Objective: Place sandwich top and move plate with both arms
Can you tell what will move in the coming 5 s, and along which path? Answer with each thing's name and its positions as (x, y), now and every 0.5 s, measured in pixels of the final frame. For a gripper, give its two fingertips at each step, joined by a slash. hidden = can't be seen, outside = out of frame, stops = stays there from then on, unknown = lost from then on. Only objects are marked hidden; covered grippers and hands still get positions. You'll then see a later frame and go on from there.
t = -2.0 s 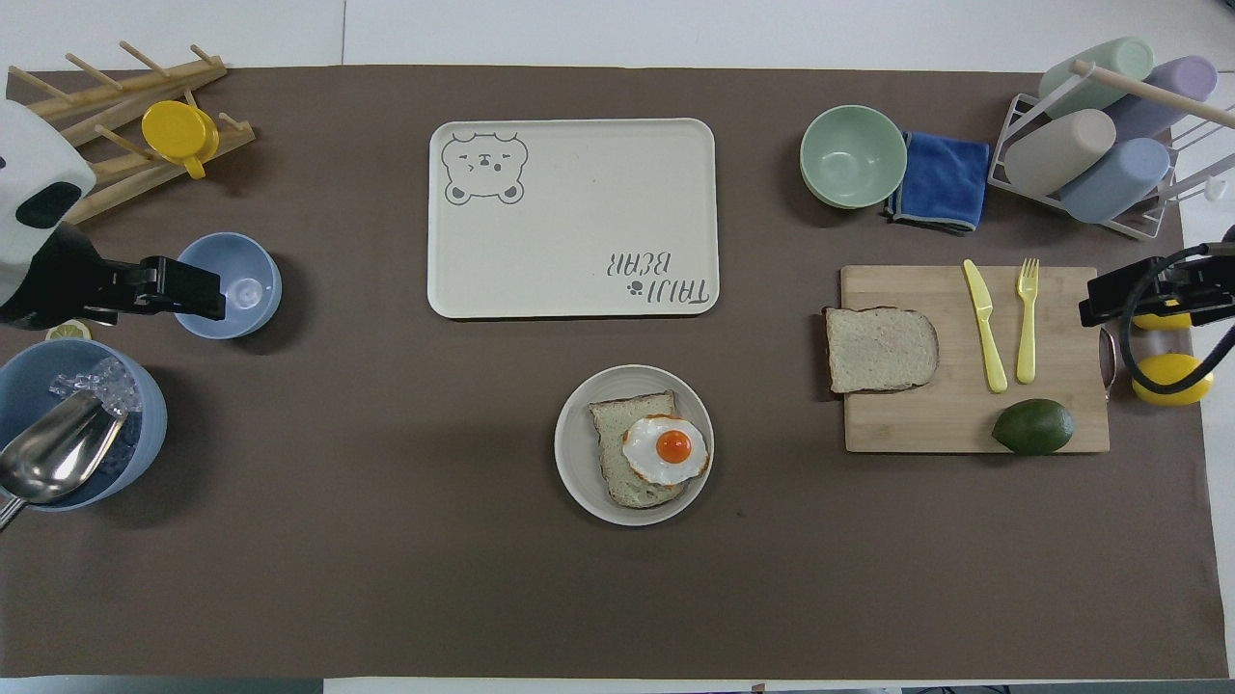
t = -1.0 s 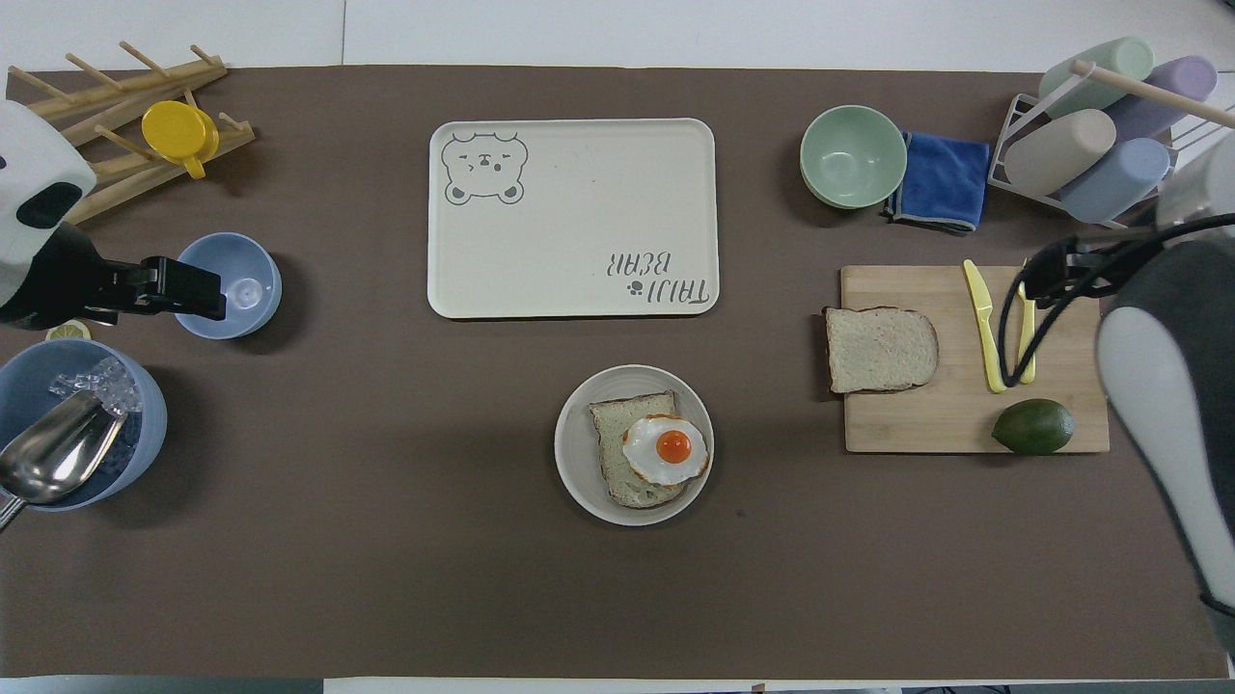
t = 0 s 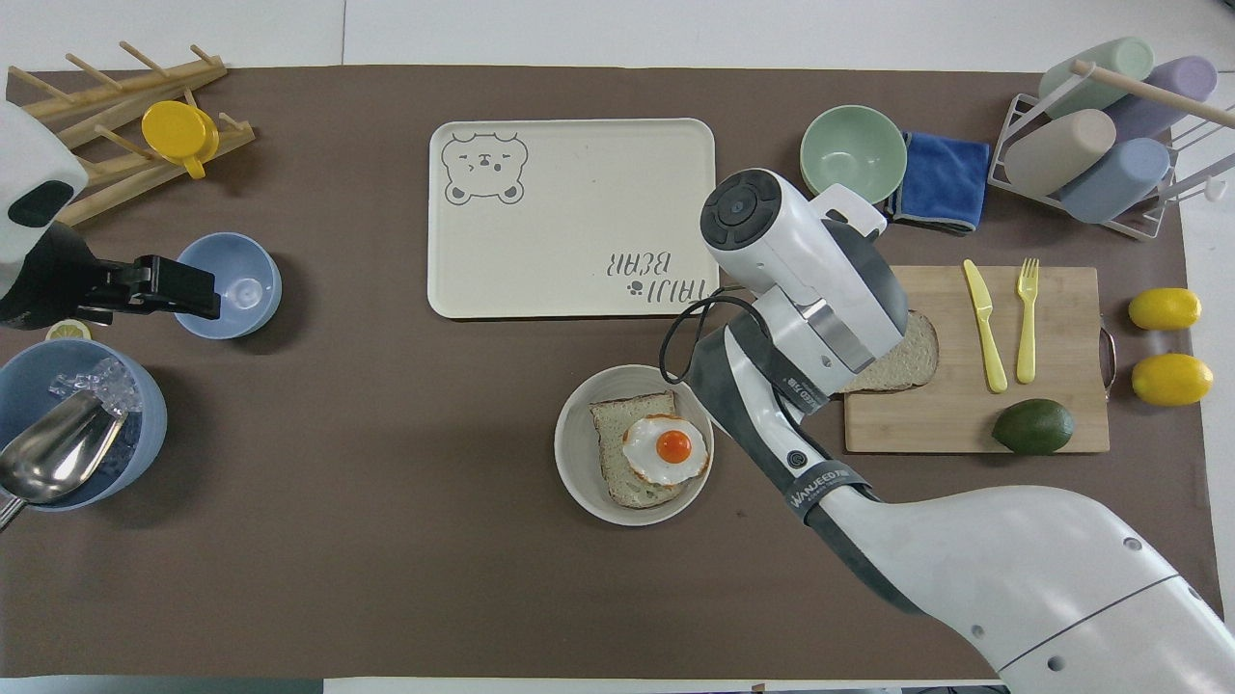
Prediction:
plain bread slice: (880, 349) (880, 349) (874, 349) (855, 349) (748, 381) (677, 415) (659, 424) (654, 428) hidden (654, 428) (654, 428)
robot's left gripper: (208, 304)/(105, 310) (208, 304)/(105, 310) (207, 303)/(104, 310) (207, 303)/(104, 310) (204, 303)/(101, 310) (196, 302)/(92, 310) (190, 302)/(87, 311) (193, 302)/(89, 311) (194, 302)/(91, 311) (298, 310)/(204, 324) (466, 363)/(387, 372)
robot's right gripper: (874, 308)/(801, 313) (872, 343)/(802, 349) (870, 358)/(817, 363) (845, 363)/(836, 364) (733, 393)/(727, 394) (644, 433)/(637, 432) (622, 436)/(616, 435) (616, 445)/(607, 444) (651, 416)/(590, 404) (902, 326)/(805, 323) (1180, 363)/(1073, 362)

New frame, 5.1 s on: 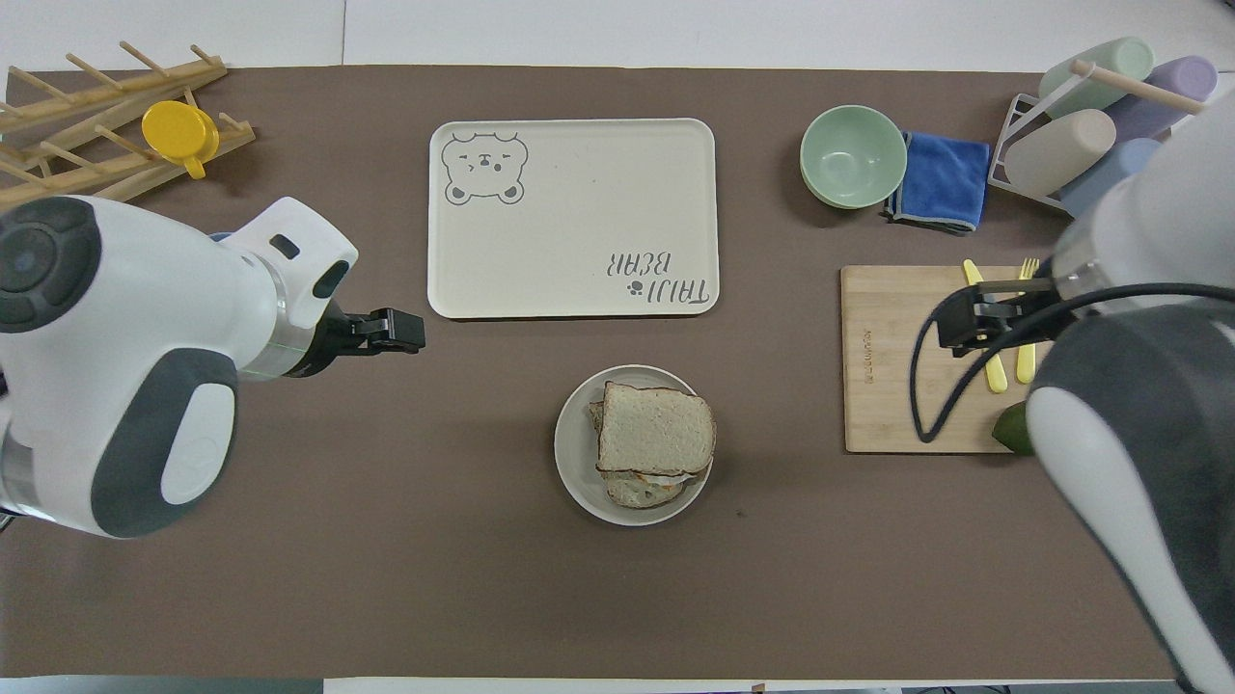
plain bread slice: (654, 428) (654, 428) (654, 428) (654, 428) (652, 428) (646, 408) (623, 359) (579, 228) (569, 184) stops
round white plate: (633, 445) (633, 445) (633, 445) (633, 445) (631, 443) (620, 427) (594, 381) (555, 253) (549, 207) (558, 208) (560, 208)
bread slice with fried egg: (645, 449) (645, 449) (645, 449) (645, 449) (643, 449) (632, 433) (606, 389) (565, 261) (559, 215) (568, 215) (569, 216)
robot's left gripper: (481, 368)/(405, 377) (555, 402)/(490, 408) (581, 422)/(528, 425) (578, 434)/(539, 435) (563, 437)/(557, 437) (551, 429)/(548, 429) (498, 339)/(494, 340) (472, 246)/(468, 248) (478, 213)/(475, 214) (488, 216)/(484, 217) (462, 173)/(406, 190)
robot's right gripper: (1197, 362)/(1091, 360) (1190, 338)/(1088, 334) (1199, 321)/(1100, 311) (1199, 361)/(1099, 352) (1211, 342)/(1110, 331) (1213, 330)/(1111, 320) stops

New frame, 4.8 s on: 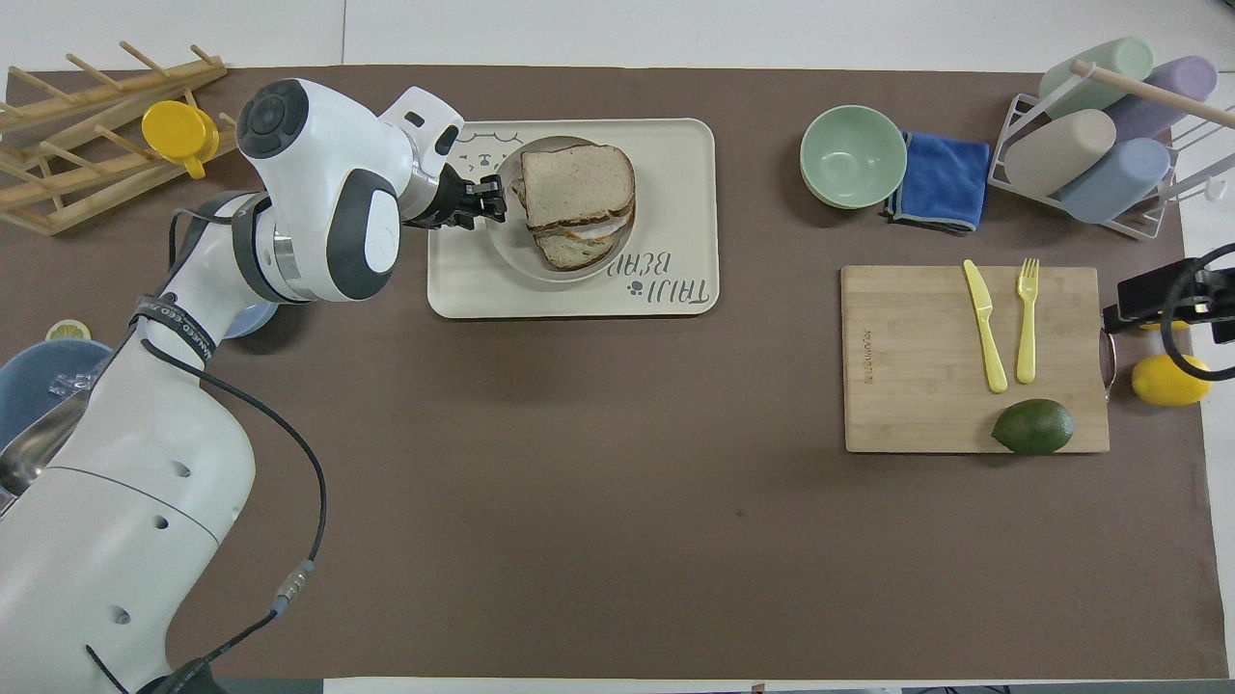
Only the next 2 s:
robot's left gripper: (495, 206)/(462, 215) (358, 156)/(283, 171) (245, 218)/(145, 231) (184, 320)/(76, 332) (208, 303)/(101, 311)

